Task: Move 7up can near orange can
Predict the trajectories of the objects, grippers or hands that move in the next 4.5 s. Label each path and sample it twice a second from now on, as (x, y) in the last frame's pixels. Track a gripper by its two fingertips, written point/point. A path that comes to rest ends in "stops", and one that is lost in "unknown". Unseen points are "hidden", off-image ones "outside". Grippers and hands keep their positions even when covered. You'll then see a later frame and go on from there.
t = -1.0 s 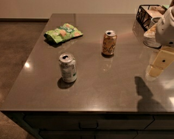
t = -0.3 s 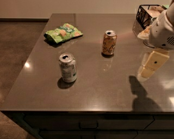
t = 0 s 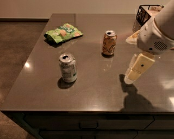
silver-green 7up can: (68, 68) (68, 68) (68, 68) (68, 68) (68, 68) (69, 64) (73, 57) (89, 49) (103, 49) (109, 50)
robot gripper: (128, 81)/(126, 40) (108, 85)/(108, 46) (88, 87)/(91, 50) (74, 87)/(78, 53) (67, 82)/(73, 54) (67, 70)/(71, 57) (71, 63)/(75, 50) (86, 55)/(90, 43) (101, 53)/(104, 42) (106, 54)/(109, 44)

